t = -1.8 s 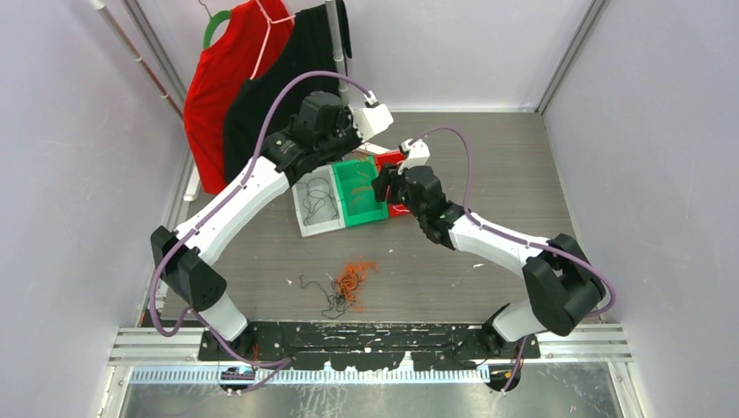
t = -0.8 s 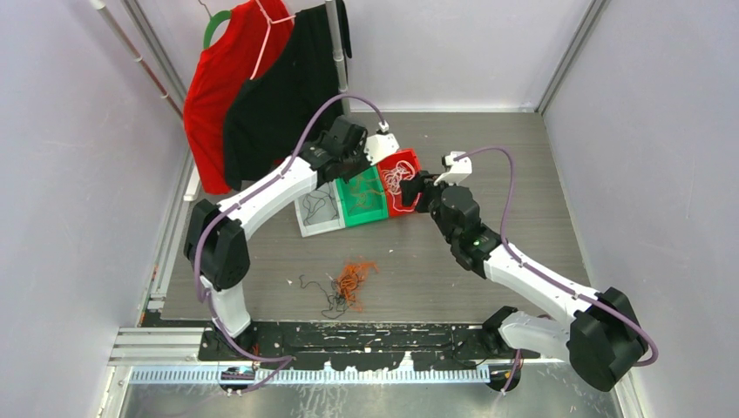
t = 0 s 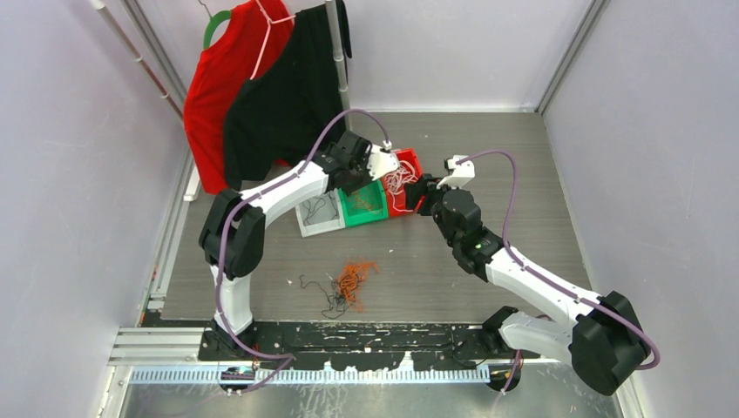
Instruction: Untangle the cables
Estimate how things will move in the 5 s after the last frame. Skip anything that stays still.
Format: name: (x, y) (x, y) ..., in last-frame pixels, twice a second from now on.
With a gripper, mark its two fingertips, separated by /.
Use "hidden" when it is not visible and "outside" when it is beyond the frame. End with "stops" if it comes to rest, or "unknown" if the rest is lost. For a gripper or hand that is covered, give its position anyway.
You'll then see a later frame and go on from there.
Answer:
orange cable: (353, 281) (353, 281) (353, 281) (353, 281) (353, 281) (352, 280) (346, 262) (338, 248) stops
orange cable: (352, 281) (352, 281) (352, 281) (352, 281) (352, 281) (351, 280) (346, 262) (338, 248) stops
orange cable: (350, 282) (350, 282) (350, 282) (350, 282) (350, 282) (348, 282) (344, 264) (337, 249) stops
black cable: (329, 297) (329, 297) (329, 297) (329, 297) (329, 297) (329, 297) (327, 272) (322, 249) stops
robot's left gripper: (354, 181)/(356, 185) (350, 151)/(363, 180) (333, 211)/(338, 238) (339, 257)/(344, 268) (348, 257)/(354, 265) (345, 264)/(348, 269) (345, 241)/(346, 242) (335, 233)/(336, 234) stops
robot's right gripper: (407, 184)/(426, 185) (409, 186)/(428, 186) (409, 187)/(429, 187) (413, 194)/(432, 194) (414, 196)/(432, 195) (414, 196)/(432, 196) (398, 199)/(418, 196) (355, 232)/(375, 217) (341, 239)/(361, 222) (337, 228)/(360, 213) (361, 233)/(383, 216)

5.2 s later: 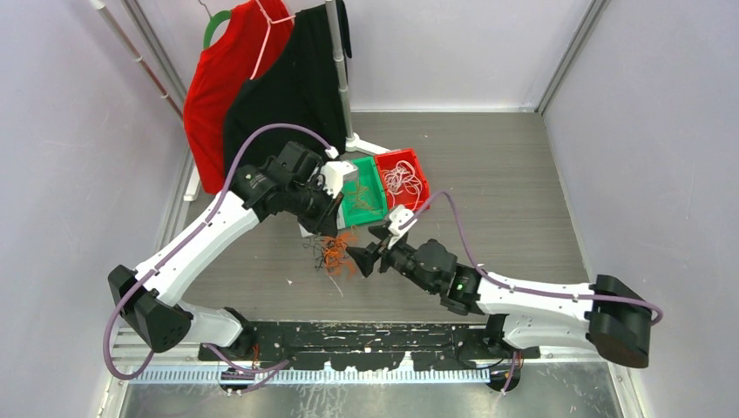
orange cable: (338, 251) (337, 251) (337, 252) (339, 246) (330, 223) (321, 178) (293, 136) (271, 123) (274, 129) (281, 131) (282, 133)
orange cable: (338, 253) (337, 254) (341, 257) (346, 261) (353, 256) (357, 252) (350, 250) (333, 249) (320, 238) (318, 232) (317, 242)
orange cable: (336, 253) (335, 254) (338, 257) (344, 264) (349, 264) (353, 262) (350, 256) (341, 248) (332, 242) (329, 242) (328, 248)
black cable: (320, 252) (320, 251) (321, 251) (328, 258) (334, 258) (338, 256) (338, 252) (330, 251) (320, 252) stops
robot's left gripper: (336, 232)/(336, 233) (336, 231)/(337, 232) (345, 231)/(345, 232) (345, 225)/(345, 226) (326, 191)/(326, 192) (290, 124)/(291, 126) (254, 49)/(256, 50) (190, 1)/(192, 2) (221, 34)/(224, 36) (229, 39)/(231, 41) (228, 44)/(231, 45)
robot's right gripper: (347, 247)/(367, 228) (331, 236)/(352, 218) (322, 232)/(344, 214) (339, 245)/(359, 231) (360, 254)/(381, 242) (365, 254)/(385, 243) (370, 253)/(389, 243) (374, 255)/(389, 247) (320, 236)/(342, 211) (324, 237)/(340, 218) (319, 232)/(331, 215)

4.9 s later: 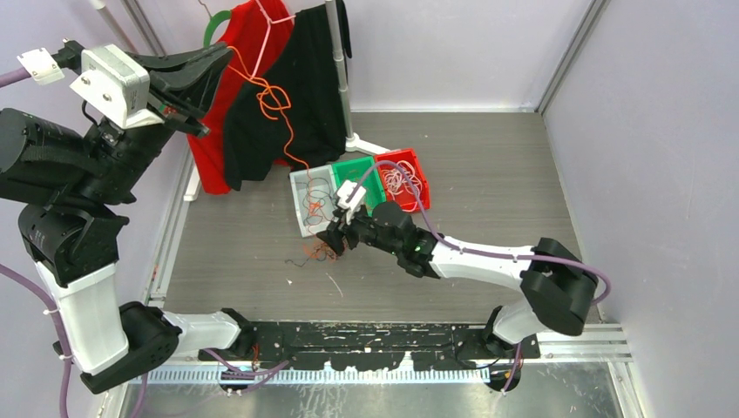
orange cable: (283, 133) (281, 133) (264, 133) (270, 131) (263, 127) (202, 98) (316, 128) (346, 151) (356, 168) (357, 181) (358, 188)
orange cable: (316, 242) (318, 241) (316, 244) (319, 246) (311, 254) (310, 269) stops
orange cable: (327, 248) (333, 247) (335, 245) (335, 244) (338, 245) stops
black cable: (315, 253) (318, 252) (324, 248) (327, 248) (332, 248) (333, 250) (337, 249) stops
robot's left gripper: (229, 44)/(231, 45) (224, 44)/(226, 46) (200, 36)/(202, 38) (211, 38)/(213, 40) (209, 27)/(211, 29) outside (277, 60)/(278, 62) (342, 95)/(343, 97) (357, 101)/(358, 102) (356, 131)/(356, 132) (361, 168)/(362, 169)
robot's right gripper: (318, 233)/(333, 213) (332, 226)/(332, 226) (345, 248)/(358, 234) (288, 183)/(308, 153) (301, 217)/(303, 213) (337, 262)/(344, 255) (330, 215)/(345, 204) (365, 190)/(382, 184) (379, 199)/(393, 194) (388, 196)/(401, 193) (400, 194)/(412, 191)

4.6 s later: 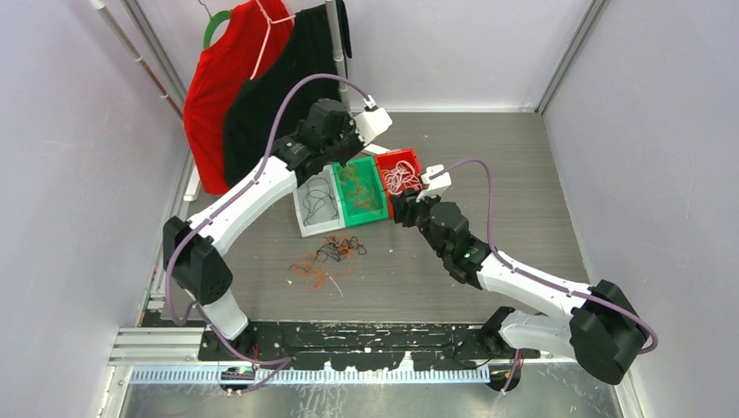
robot's left gripper: (356, 143)/(356, 144) (362, 173)/(362, 174) (359, 187)/(362, 191) (345, 156)/(363, 183) (301, 223)/(311, 249) (302, 248)/(309, 267) (304, 232)/(313, 255) (306, 222)/(314, 247) (301, 219)/(307, 250) (312, 228)/(320, 257) (311, 246)/(317, 256)
robot's right gripper: (392, 195)/(405, 192) (401, 194)/(413, 191) (402, 198)/(414, 195) (396, 203)/(413, 197) (386, 211)/(402, 205) (360, 236)/(375, 230) (350, 264)/(354, 262) (344, 253)/(344, 252) (331, 238)/(332, 238) (323, 227)/(323, 227) (324, 219)/(324, 219)

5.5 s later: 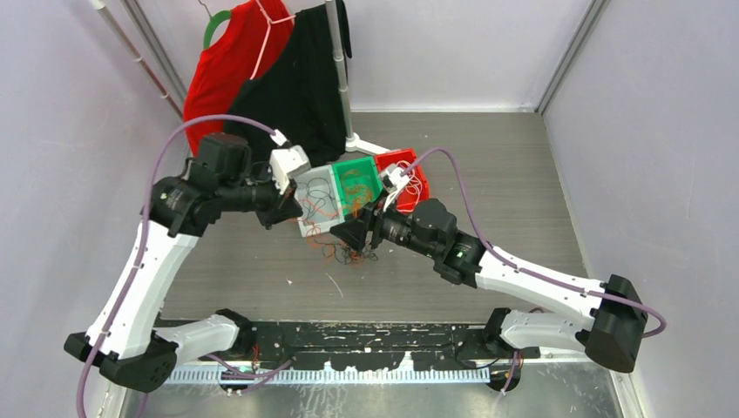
orange cable: (320, 224) (304, 230) (272, 185) (263, 157) (309, 163) (345, 166) (365, 177) (363, 186) (363, 190) stops
orange cable: (353, 254) (353, 266) (353, 272) (363, 278) (372, 282) stops
black cable: (353, 253) (352, 261) (351, 268) (362, 279) (377, 287) (383, 290) stops
robot's left gripper: (303, 211)/(303, 212) (293, 198)/(293, 200) (276, 154)/(277, 156) (240, 90)/(242, 91) (302, 117)/(303, 118) (346, 133)/(347, 134) (369, 131)/(370, 132) (365, 154)/(365, 155) (352, 172)/(353, 173) (348, 172)/(349, 173) (345, 173)/(349, 179)
robot's right gripper: (331, 229)/(344, 217) (315, 245)/(329, 227) (320, 262)/(331, 250) (342, 278)/(353, 268) (333, 252)/(352, 233) (367, 227)/(395, 213) (390, 224)/(420, 215) (403, 219)/(433, 211) (411, 211)/(441, 207) (391, 219)/(418, 212) (366, 195)/(386, 188)

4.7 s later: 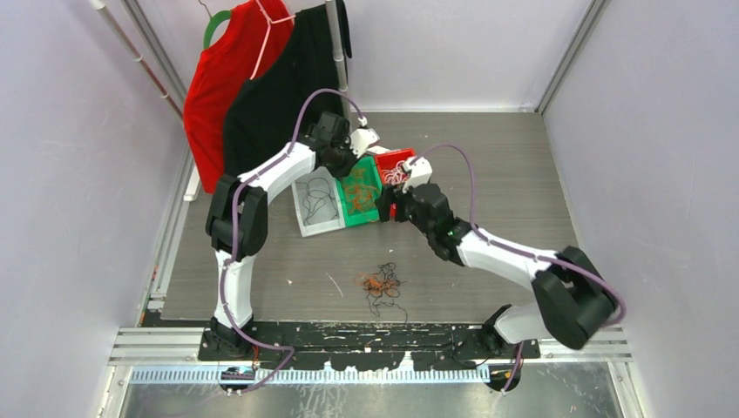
orange cable: (376, 283) (376, 283) (376, 283) (376, 283) (376, 283) (372, 275) (365, 258) (361, 254) (360, 246) (360, 229) (361, 212)
black cable: (383, 290) (383, 290) (383, 290) (383, 290) (383, 290) (379, 286) (369, 270) (360, 265) (361, 265) (371, 257) (380, 250)
robot's left gripper: (347, 173)/(348, 174) (340, 168)/(350, 184) (333, 162)/(346, 185) (345, 257)/(349, 276) (358, 264)/(362, 282) (359, 274)/(360, 275) (361, 233)/(361, 234) (353, 245)/(354, 246) (358, 249)/(358, 250) (356, 237)/(356, 238) (344, 198)/(345, 200)
robot's right gripper: (377, 201)/(401, 194) (362, 194)/(375, 189) (357, 194)/(375, 187) (394, 219)/(412, 212) (401, 229)/(418, 224) (401, 227)/(417, 223) (375, 243)/(394, 229) (357, 251)/(374, 232) (346, 242)/(362, 227) (360, 250)/(372, 242) (377, 261)/(389, 255)

